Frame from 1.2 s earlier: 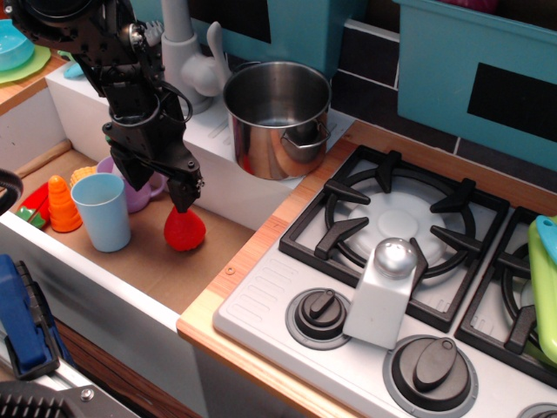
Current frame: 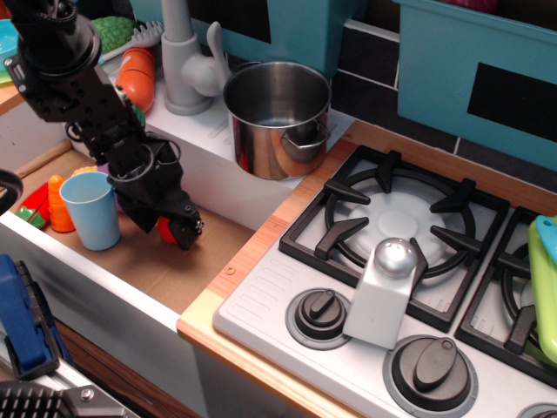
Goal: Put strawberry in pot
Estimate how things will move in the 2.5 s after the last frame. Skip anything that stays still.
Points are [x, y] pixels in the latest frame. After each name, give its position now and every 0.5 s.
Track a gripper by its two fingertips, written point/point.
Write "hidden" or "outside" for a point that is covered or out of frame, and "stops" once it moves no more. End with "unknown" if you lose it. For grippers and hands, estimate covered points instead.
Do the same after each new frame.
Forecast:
red toy strawberry: [176, 226] [178, 227] [174, 212] [188, 162] [215, 105] [236, 57]
light blue cup: [92, 211] [83, 209] [74, 208] stops
black robot gripper: [148, 231]/[185, 249] [154, 238]/[192, 251] [147, 225]/[190, 239] [158, 172]/[205, 192] [184, 111]/[230, 137] [204, 59]/[250, 90]

